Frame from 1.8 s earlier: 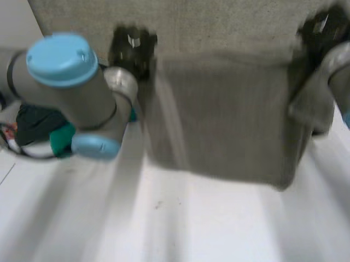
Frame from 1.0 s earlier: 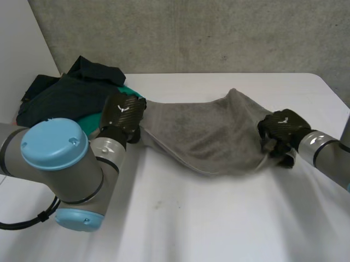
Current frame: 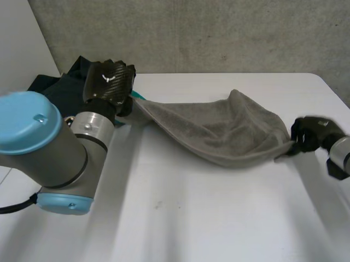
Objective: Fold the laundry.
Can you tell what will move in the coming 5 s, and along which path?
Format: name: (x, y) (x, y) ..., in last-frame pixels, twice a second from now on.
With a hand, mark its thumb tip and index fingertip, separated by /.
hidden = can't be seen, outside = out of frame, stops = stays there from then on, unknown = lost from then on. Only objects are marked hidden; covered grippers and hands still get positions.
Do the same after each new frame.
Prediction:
gray towel: (219, 129) (230, 148) (230, 63) (221, 103) (230, 157) (239, 148) (246, 146) (252, 149) (249, 151) (219, 150) (215, 152)
left robot hand: (129, 101)/(133, 82) (131, 130)/(136, 113) (130, 8)/(131, 0) (135, 101)/(137, 86) (126, 192)/(133, 174) (143, 138)/(147, 124) (143, 124)/(148, 99) (138, 130)/(145, 88) (133, 136)/(143, 81) (138, 142)/(149, 85) (156, 142)/(168, 85)
right robot hand: (290, 150)/(293, 138) (331, 141)/(326, 125) outside (311, 116)/(304, 102) (342, 169)/(339, 152) (325, 126)/(319, 112) outside outside outside (188, 163)/(181, 146) (265, 172)/(252, 134)

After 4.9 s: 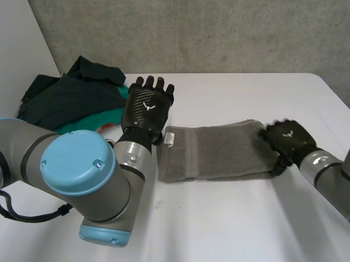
gray towel: (218, 152) (207, 151) (198, 151) (197, 151) (192, 150) (195, 151) (195, 151) (195, 151) (194, 148) (213, 139) (299, 116)
left robot hand: (157, 142)/(171, 86) (148, 140)/(159, 82) (152, 141)/(163, 83) (192, 156)/(207, 110) (165, 160)/(172, 128) (181, 166)/(196, 121) (172, 165)/(187, 122) (168, 158)/(187, 105) (165, 162)/(185, 107) (167, 153)/(188, 97) (195, 145)/(221, 86)
right robot hand: (273, 172)/(262, 135) (229, 170)/(209, 129) (204, 165)/(180, 120) (237, 154)/(229, 110) (208, 171)/(195, 130) (214, 167)/(202, 124) (217, 164)/(207, 121) (224, 178)/(224, 136) (209, 173)/(214, 134) (228, 138)/(229, 115) (316, 113)/(319, 96)

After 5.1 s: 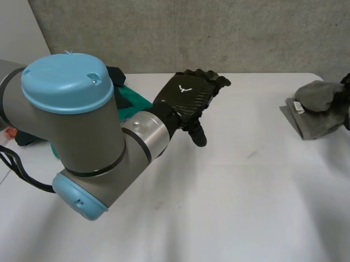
gray towel: (320, 111) (327, 115) stops
dark navy shorts: (70, 98) (70, 98) (79, 89) (87, 79) (96, 70) (194, 148) (191, 151) (193, 131) (200, 135) (212, 176) (212, 170)
green towel: (96, 119) (96, 119) (97, 116) (98, 113) (98, 110) (105, 121) stops
left robot hand: (202, 144)/(229, 83) (212, 151)/(242, 89) (178, 115)/(200, 68) (144, 80)/(157, 47) (109, 44)/(115, 26) (185, 150)/(198, 111) (156, 164)/(166, 130) (195, 124)/(201, 102) (244, 101)/(266, 57) (186, 126)/(218, 66) (150, 158)/(168, 119)
right robot hand: (336, 109)/(340, 93) (330, 123)/(339, 89) (312, 133)/(312, 93) (295, 142)/(284, 97) (277, 152)/(256, 100) (287, 153)/(270, 100) (278, 166)/(257, 115) (285, 163)/(267, 111) (304, 147)/(291, 94) (295, 166)/(283, 113) (269, 192)/(255, 142)

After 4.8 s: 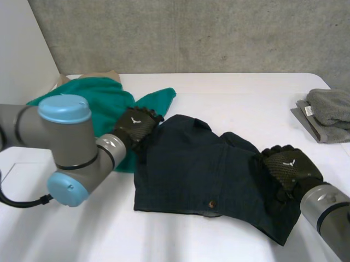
dark navy shorts: (212, 176) (211, 160) (211, 143) (205, 146) (207, 142) (233, 151) (238, 155) (238, 158) stops
left robot hand: (142, 158)/(162, 119) (165, 158)/(179, 119) (188, 158)/(195, 120) (152, 150)/(161, 101) (153, 157)/(162, 132) (180, 169)/(193, 127) (164, 157)/(177, 122) (139, 139)/(150, 117) (130, 132)/(141, 108) (80, 79)/(81, 58) (67, 72)/(66, 52)
right robot hand: (269, 208)/(255, 158) (270, 163)/(255, 114) (271, 118)/(255, 70) (268, 167)/(260, 122) (248, 171)/(244, 143) (299, 149)/(294, 127) (307, 150)/(300, 129) (304, 157)/(296, 135) stops

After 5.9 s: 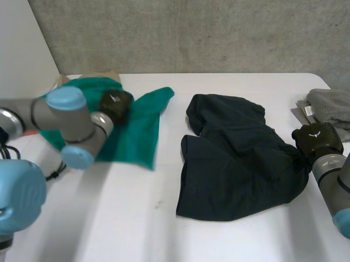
dark navy shorts: (238, 158) (238, 158) (238, 158) (238, 158) (242, 155) (241, 157) (235, 140) (203, 80) (148, 42) (135, 87) (148, 115)
green towel: (103, 120) (78, 112) (57, 105) stops
left robot hand: (125, 120)/(131, 103) (136, 141)/(145, 107) (153, 163)/(164, 120) (195, 193)/(204, 166) (186, 168)/(194, 144) (199, 203)/(208, 176) (196, 183)/(202, 158) outside outside (139, 65)/(148, 35) (145, 49)/(159, 11)
right robot hand: (303, 160)/(295, 139) (304, 154)/(295, 133) (305, 150)/(295, 127) (305, 149)/(294, 126) (310, 130)/(298, 110) (307, 138)/(295, 117) (309, 133)/(298, 112) outside (284, 12)/(285, 0) (240, 118)/(233, 80) (187, 156)/(179, 118)

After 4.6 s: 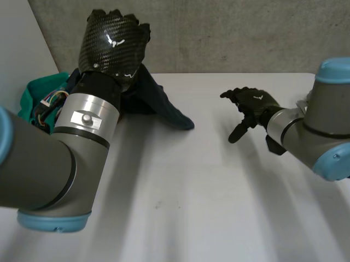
dark navy shorts: (134, 96) (148, 115) (149, 117) (170, 129) (217, 156) (225, 163) (216, 163) (208, 163) (201, 182) (200, 185) (199, 185)
left robot hand: (139, 65)/(148, 35) (145, 49)/(159, 11) (147, 49)/(159, 11) (144, 70)/(155, 37) (149, 119)/(156, 98) (152, 144)/(160, 124) (146, 180)/(156, 159) (139, 216)/(152, 194) (151, 168)/(169, 130) (158, 152)/(174, 124) (155, 147)/(165, 130)
right robot hand: (231, 140)/(221, 96) (197, 162)/(189, 124) (231, 185)/(226, 149) (243, 148)/(235, 126) (284, 105)/(276, 88) (274, 128)/(266, 114) (274, 154)/(264, 139) (273, 180)/(262, 164) (277, 199)/(266, 181) (273, 204)/(261, 187) (272, 205)/(260, 189)

